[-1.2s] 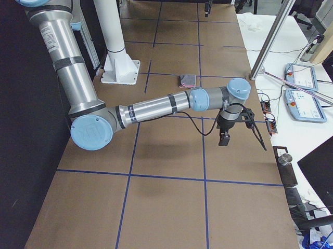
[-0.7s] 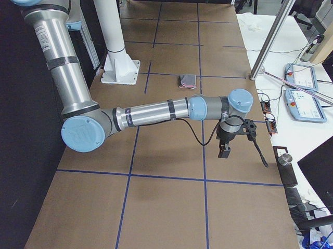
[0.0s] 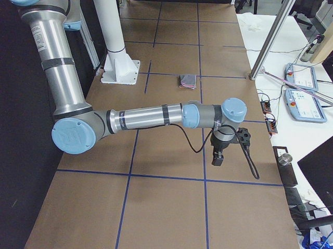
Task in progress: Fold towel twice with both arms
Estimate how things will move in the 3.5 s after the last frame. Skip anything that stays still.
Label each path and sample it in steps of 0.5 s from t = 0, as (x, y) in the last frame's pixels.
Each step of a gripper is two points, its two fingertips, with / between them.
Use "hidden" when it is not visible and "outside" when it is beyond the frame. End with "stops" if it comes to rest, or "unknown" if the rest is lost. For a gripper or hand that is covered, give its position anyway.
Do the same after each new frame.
robot's left gripper: outside outside outside outside outside stops
robot's right gripper: (213, 146)/(213, 164) (201, 150)/(201, 167) (197, 149)/(197, 166) (197, 148)/(197, 166) (198, 148)/(198, 165) (198, 148)/(197, 166) (196, 150)/(195, 168) (196, 150)/(196, 168)

